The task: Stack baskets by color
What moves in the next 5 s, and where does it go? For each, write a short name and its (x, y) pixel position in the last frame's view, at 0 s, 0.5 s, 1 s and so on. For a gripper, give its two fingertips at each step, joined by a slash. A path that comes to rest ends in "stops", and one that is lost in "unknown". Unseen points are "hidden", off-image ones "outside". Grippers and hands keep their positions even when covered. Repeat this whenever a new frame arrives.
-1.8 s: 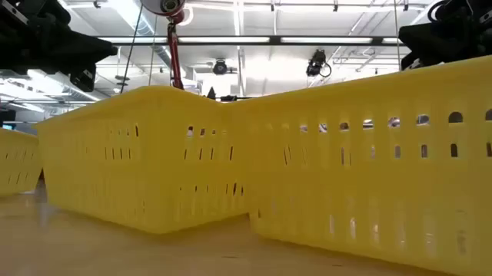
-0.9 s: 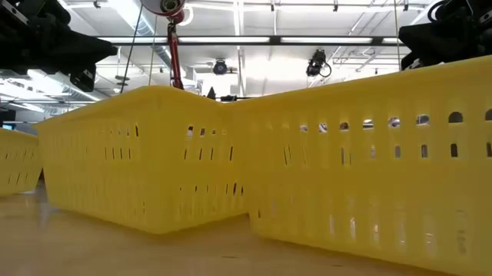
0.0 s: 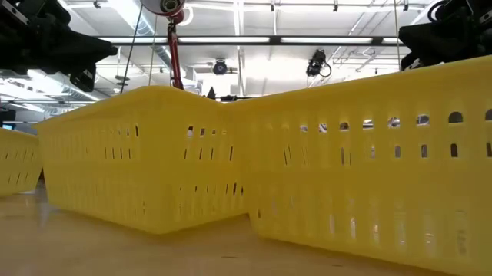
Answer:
robot's right gripper: (399, 35)/(397, 37) (394, 3)/(393, 5) (384, 23)/(384, 25) (372, 51)/(372, 52) (359, 53)/(359, 53) (374, 61)/(374, 61) (412, 69)/(411, 70) (453, 71)/(451, 73) (469, 45)/(442, 58) outside outside

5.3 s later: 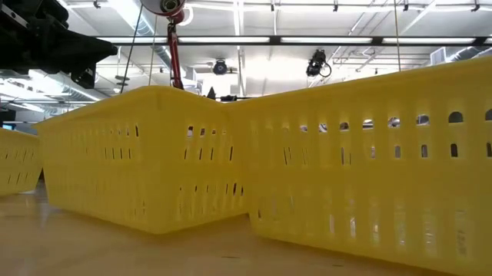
gray translucent bin: hidden hidden hidden hidden (378, 0) (328, 8) (266, 17) (204, 27) (202, 68) (201, 108) (200, 141)
robot's right gripper: outside outside outside outside outside outside (303, 15)/(303, 15) (261, 41)/(261, 41) (261, 100)/(261, 100) (267, 104)/(266, 103) (271, 100)/(260, 98)

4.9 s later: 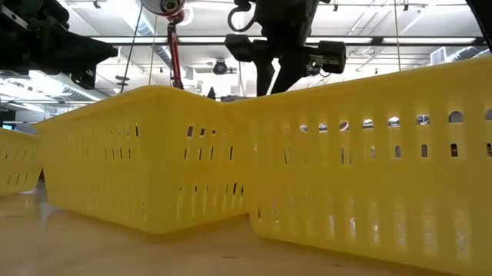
robot's left gripper: (113, 50)/(111, 47) (114, 50)/(111, 47) (114, 45)/(111, 43) (115, 21)/(114, 19) (117, 43)/(115, 38) (100, 72)/(99, 66) (83, 108)/(78, 108) (87, 134)/(77, 138) (122, 136)/(111, 139) (125, 143)/(115, 145) (115, 153)/(113, 154)
robot's right gripper: (271, 103)/(260, 101) (284, 54)/(274, 55) (302, 49)/(295, 53) (327, 33)/(323, 36) (355, 22)/(349, 25) (366, 9)/(360, 12) (367, 9)/(361, 13) (369, 16)/(363, 19) (369, 16)/(363, 20) (372, 13)/(366, 17) (375, 9)/(368, 13)

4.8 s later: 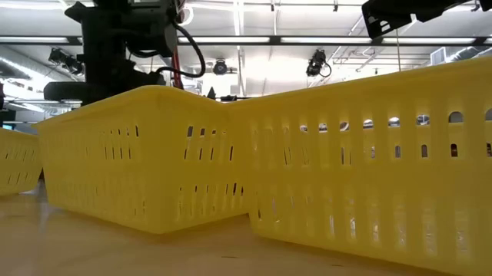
gray translucent bin: hidden hidden (121, 106) (168, 72) (217, 61) (222, 83) (210, 104) (203, 123) (200, 134) stops
robot's left gripper: (119, 154)/(112, 155) (103, 140)/(102, 140) (129, 83)/(129, 83) (172, 59)/(172, 59) (234, 35)/(234, 35) (235, 45)/(235, 45) (220, 76)/(220, 75) (208, 73)/(202, 65) (168, 38)/(155, 20) outside outside

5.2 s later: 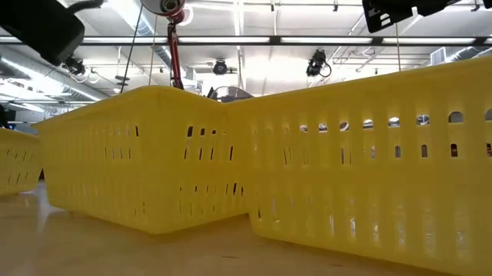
yellow slotted basket: (2, 161) (0, 150) (30, 62) (45, 36) (50, 50) (54, 65) (43, 76) (38, 117) (35, 149) (35, 155) (35, 155)
yellow slotted basket: (148, 159) (148, 159) (148, 159) (130, 159) (102, 159) (73, 159) (48, 163) (36, 164) stops
robot's left gripper: outside outside outside outside outside (110, 29)/(111, 27) (56, 57)/(56, 56) (48, 98)/(48, 97) (29, 61)/(26, 37) outside (328, 54)/(321, 10)
robot's right gripper: (376, 0)/(369, 4) outside/(369, 4) outside outside outside outside outside outside stops

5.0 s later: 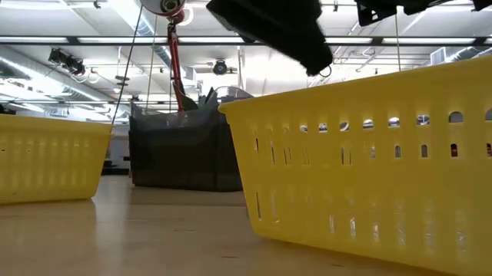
yellow slotted basket: (381, 169) (381, 169) (373, 150) (264, 97) (155, 43) (68, 44) (34, 86) (37, 127) (42, 143) stops
robot's left gripper: (328, 54)/(321, 10) (328, 128)/(318, 117) (276, 167)/(270, 169) (122, 14)/(120, 13) outside outside outside outside (13, 59)/outside (146, 51)/(140, 50) (210, 18)/(215, 20)
robot's right gripper: outside outside outside outside outside outside outside outside outside (359, 3)/(353, 7) (342, 25)/(339, 28)

